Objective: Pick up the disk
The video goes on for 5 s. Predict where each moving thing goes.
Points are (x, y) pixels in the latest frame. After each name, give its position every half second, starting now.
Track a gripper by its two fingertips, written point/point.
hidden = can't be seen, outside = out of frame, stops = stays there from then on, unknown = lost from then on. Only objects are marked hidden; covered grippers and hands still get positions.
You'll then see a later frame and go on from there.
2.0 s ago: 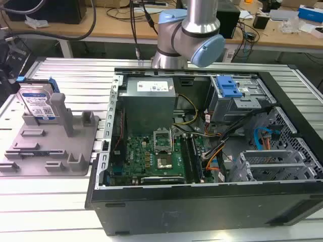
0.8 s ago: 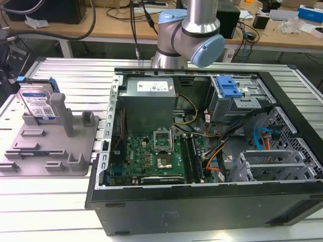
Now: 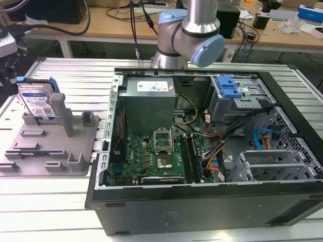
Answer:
robot gripper: (12, 94)/(16, 91) (11, 95)/(15, 92) (11, 95)/(15, 93) (10, 96)/(15, 93) (10, 96)/(15, 94) (9, 96)/(15, 94) (8, 97)/(15, 94) (8, 98)/(18, 91) (7, 100)/(20, 88) (6, 101)/(22, 86) (8, 101)/(22, 86)

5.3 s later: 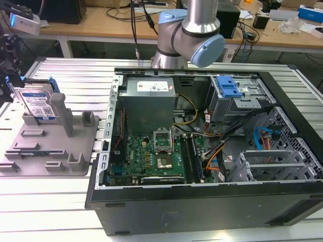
robot gripper: (10, 101)/(22, 86) (10, 101)/(22, 86) (11, 100)/(22, 85) (15, 93)/(26, 81) (20, 87)/(30, 75) (18, 83)/(27, 72) (16, 81)/(24, 70) (16, 82)/(24, 71) (15, 83)/(23, 72) stops

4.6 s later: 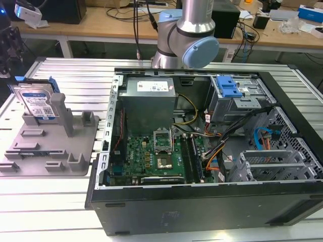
robot gripper: (15, 84)/(22, 73) (15, 85)/(23, 74) (16, 87)/(24, 75) (17, 89)/(25, 77) (18, 91)/(27, 79) (19, 92)/(27, 80) (20, 94)/(28, 81) stops

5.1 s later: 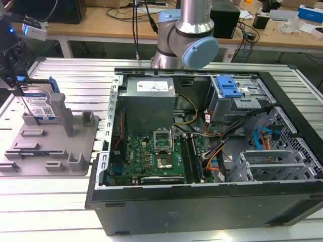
hard disk in blue caddy: (39, 102) (39, 102) (39, 102) (39, 102) (39, 102) (39, 101) (39, 101) (35, 93) (31, 85) (27, 77) (23, 67)
robot gripper: (21, 96)/(29, 84) (22, 95)/(28, 85) (22, 95)/(28, 86) (23, 95)/(27, 87) (23, 95)/(27, 87) (23, 95)/(26, 88) (23, 95)/(26, 88) (18, 86)/(21, 79) (13, 76)/(16, 69) (8, 67)/(11, 60) (6, 55)/(8, 48)

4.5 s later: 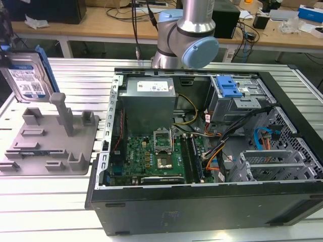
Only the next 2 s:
hard disk in blue caddy: (27, 77) (23, 67) (18, 56) (14, 46) (11, 38)
robot gripper: (8, 67)/(11, 60) (6, 55)/(8, 48) (4, 43)/(5, 37) (2, 32)/(2, 25) (0, 22)/(0, 16)

